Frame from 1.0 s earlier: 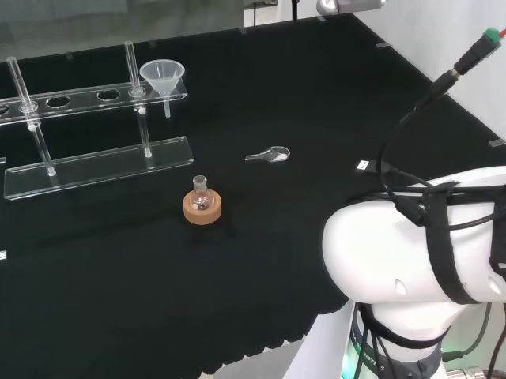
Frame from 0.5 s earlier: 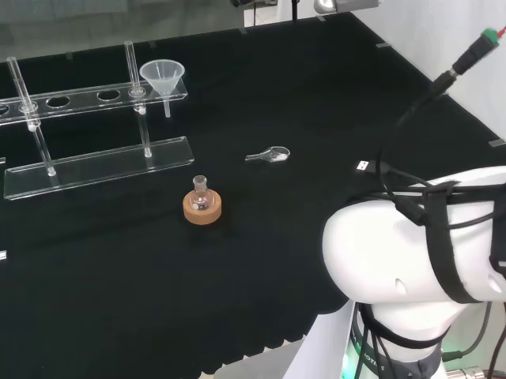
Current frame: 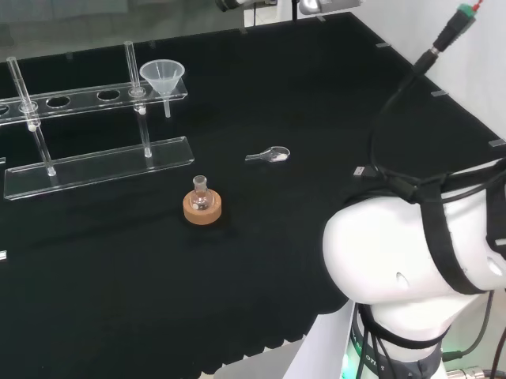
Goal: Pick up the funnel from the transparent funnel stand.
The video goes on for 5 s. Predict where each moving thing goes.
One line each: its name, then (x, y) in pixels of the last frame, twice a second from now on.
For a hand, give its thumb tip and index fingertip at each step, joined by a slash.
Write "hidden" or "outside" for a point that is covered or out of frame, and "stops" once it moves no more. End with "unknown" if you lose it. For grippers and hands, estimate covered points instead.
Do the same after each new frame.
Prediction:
five-fingered robot hand: (221, 6)/(224, 0) (202, 11)/(205, 0) (183, 15)/(186, 0) (166, 16)/(169, 0) (160, 28)/(163, 2) (154, 41)/(158, 3) (148, 53)/(152, 5) (146, 63)/(149, 17) (144, 74)/(145, 29) (145, 84)/(142, 42) (149, 90)/(144, 50)

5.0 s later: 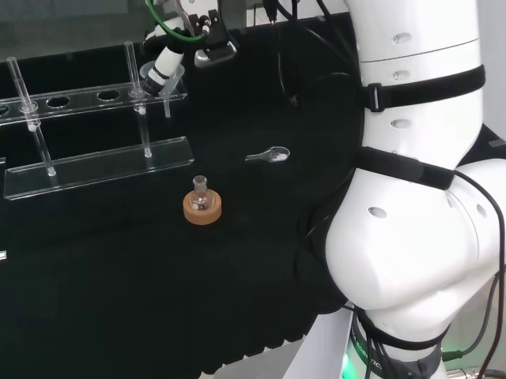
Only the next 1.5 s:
translucent plastic funnel: (164, 81) (164, 81) (166, 78) (166, 59)
five-fingered robot hand: (149, 90)/(144, 50) (155, 92)/(152, 58) (159, 88)/(157, 54) (161, 76)/(157, 40)

